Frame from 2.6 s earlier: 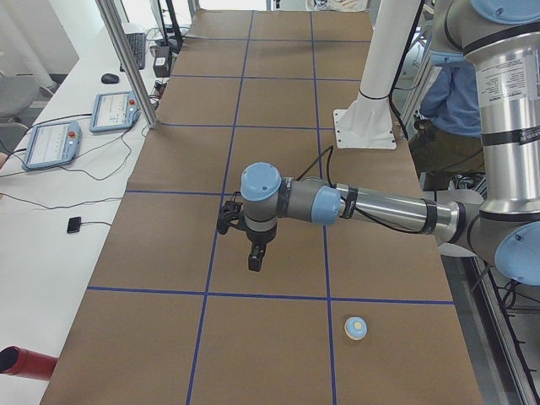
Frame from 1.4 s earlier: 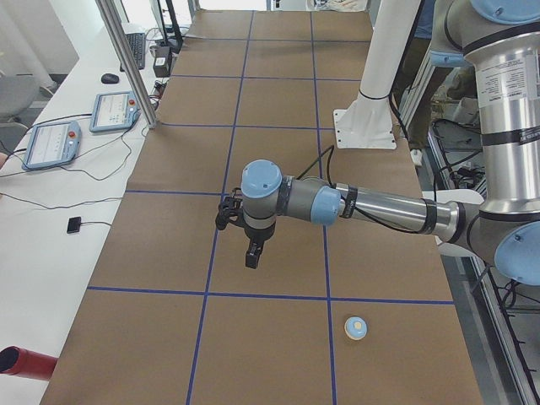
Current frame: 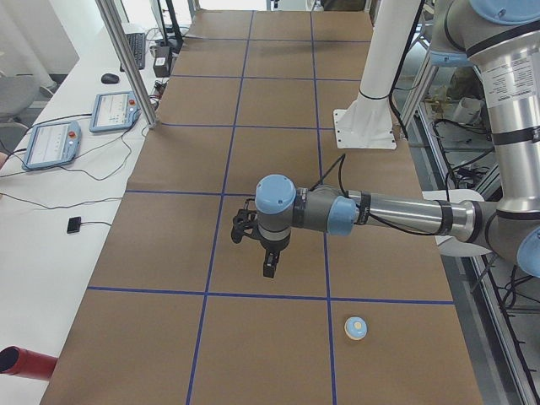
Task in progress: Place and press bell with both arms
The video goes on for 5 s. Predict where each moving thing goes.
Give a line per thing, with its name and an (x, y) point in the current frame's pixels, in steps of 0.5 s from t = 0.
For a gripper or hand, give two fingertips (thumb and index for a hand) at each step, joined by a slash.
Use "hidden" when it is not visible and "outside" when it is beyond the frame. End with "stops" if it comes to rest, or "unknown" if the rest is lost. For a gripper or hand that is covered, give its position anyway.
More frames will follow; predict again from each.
robot's left gripper: (271, 272)/(278, 245) (292, 319)/(295, 289) (321, 332)/(322, 303) (342, 337)/(343, 308) (343, 335)/(346, 307) (343, 337)/(347, 309) (346, 338)/(350, 310) (348, 339)/(352, 311) (350, 339)/(354, 311) (352, 341)/(355, 313) (353, 341)/(356, 316)

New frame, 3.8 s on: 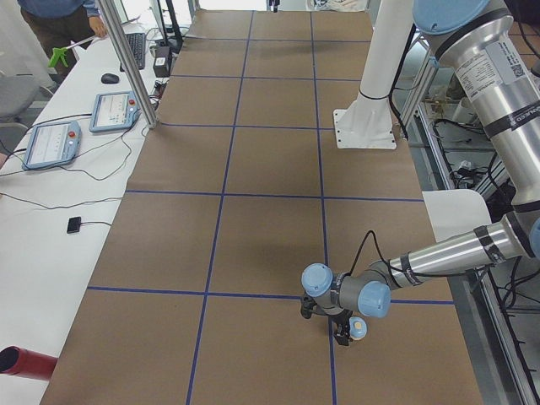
small blue bell: (356, 328) (356, 328) (356, 328) (356, 328) (328, 270) (300, 211) (282, 170) (273, 143) (264, 119) stops
hand on the left: outside outside outside (35, 57)/(32, 62) (67, 63)/(68, 68) (99, 69)/(104, 75) (114, 72)/(120, 78) stops
hand on the right: (97, 35)/(102, 38) (98, 35)/(103, 38) (98, 36)/(104, 39) (99, 36)/(105, 39) (102, 34)/(108, 37) (106, 32)/(111, 35) (108, 30)/(112, 34) (108, 30)/(112, 34) (108, 30)/(112, 34) (108, 30)/(112, 34) (113, 32)/(118, 34)
robot's left gripper: (349, 339)/(353, 311) (351, 340)/(355, 313) (353, 341)/(356, 315) (353, 337)/(356, 317) (343, 299)/(346, 280) (303, 224)/(306, 209) (276, 163)/(277, 151) (272, 126)/(272, 116) (264, 125)/(264, 116) (263, 127)/(263, 118) (261, 129)/(261, 120)

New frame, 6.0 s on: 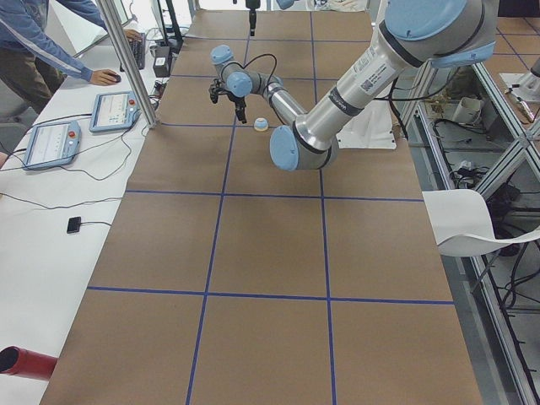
hand on the right: (134, 39)/(143, 37) (134, 40)/(142, 38) (131, 38)/(139, 37) (128, 37)/(136, 35) (131, 38)/(139, 36) (133, 39)/(142, 37) (131, 39)/(138, 37) (128, 39)/(135, 38) (122, 44)/(128, 44) (111, 53)/(116, 57) (112, 53)/(117, 57)
robot's left gripper: (245, 123)/(245, 109) (248, 154)/(251, 137) (251, 175)/(256, 157) (251, 176)/(257, 158) (251, 176)/(257, 158) (252, 176)/(257, 157) (252, 176)/(257, 157) (252, 176)/(257, 157) (252, 175)/(256, 156) (252, 181)/(258, 162) (251, 215)/(260, 195)
robot's right gripper: (252, 35)/(252, 29) (253, 71)/(255, 67) (253, 97)/(253, 97) (254, 109)/(254, 109) (255, 115)/(255, 115) (256, 116)/(256, 116) (257, 117)/(257, 117) (259, 116)/(259, 116) (255, 98)/(255, 98) (256, 66)/(256, 66) (264, 39)/(264, 36)

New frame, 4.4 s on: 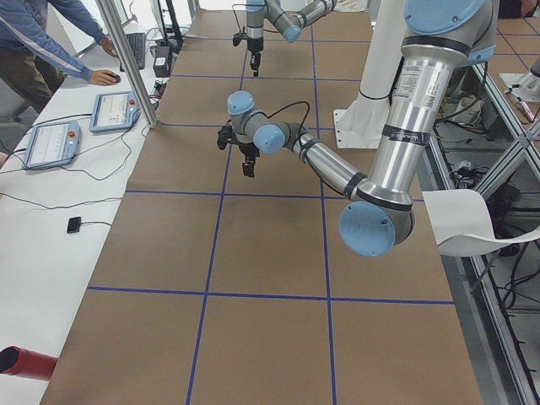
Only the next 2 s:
robot's left gripper: (252, 177)/(257, 158) (252, 204)/(260, 184) (243, 260)/(256, 237) (242, 290)/(252, 262) (238, 289)/(247, 261)
robot's right gripper: (255, 74)/(255, 74) (262, 46)/(262, 43) (270, 22)/(268, 15) (275, 11)/(272, 4) (275, 9)/(272, 2)

